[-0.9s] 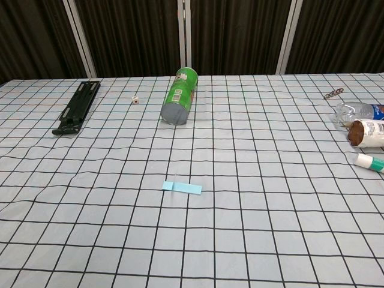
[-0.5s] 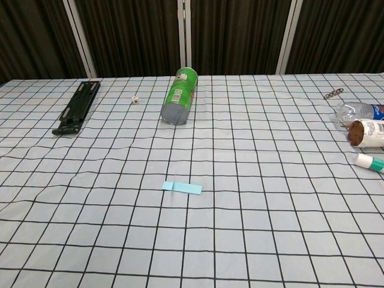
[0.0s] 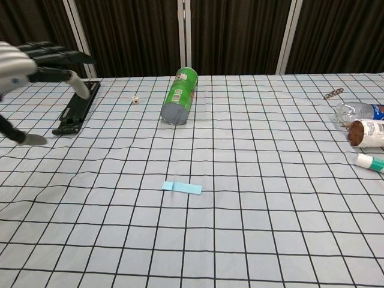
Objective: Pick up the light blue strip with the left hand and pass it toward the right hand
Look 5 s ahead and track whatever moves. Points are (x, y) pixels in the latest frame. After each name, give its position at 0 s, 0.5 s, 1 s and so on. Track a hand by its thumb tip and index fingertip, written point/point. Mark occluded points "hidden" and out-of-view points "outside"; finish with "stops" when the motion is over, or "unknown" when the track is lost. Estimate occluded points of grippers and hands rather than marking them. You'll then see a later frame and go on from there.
light blue paper strip: (173, 181) (173, 181) (173, 181) (173, 181) (172, 181) (172, 172) (189, 134) (197, 83) (207, 74) (223, 80) (230, 80)
blue and pink sticky-note pad: (182, 188) (182, 188) (182, 188) (182, 188) (182, 188) (182, 183) (196, 147) (206, 105) (214, 99) (230, 106) (238, 104)
left robot hand: (46, 141)/(87, 97) (150, 165)/(176, 153) (161, 170)/(180, 163) (168, 174)/(179, 172) (169, 175)/(172, 175) (172, 164)/(175, 166) (188, 123)/(192, 123) (197, 72)/(200, 73) (206, 64)/(209, 65) (223, 71)/(226, 72) (230, 70)/(233, 71)
right robot hand: outside outside outside outside outside outside outside (333, 134)/(311, 98) (254, 121)/(248, 100) (243, 116)/(243, 101) (244, 116)/(244, 102)

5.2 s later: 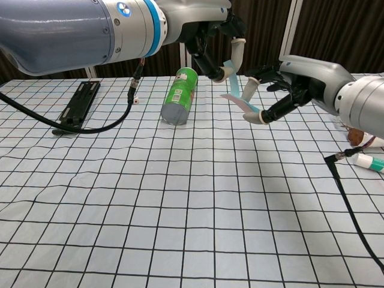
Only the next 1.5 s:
light blue paper strip: (233, 79) (232, 78) (226, 70) (217, 59)
blue and pink sticky-note pad: (241, 103) (239, 104) (249, 113) (262, 126)
left robot hand: (232, 70)/(235, 71) (231, 70)/(234, 71) (224, 61)/(227, 61) (214, 48)/(218, 48)
right robot hand: (244, 116)/(244, 102) (247, 113)/(248, 107) (255, 121)/(256, 115) (268, 133)/(268, 127)

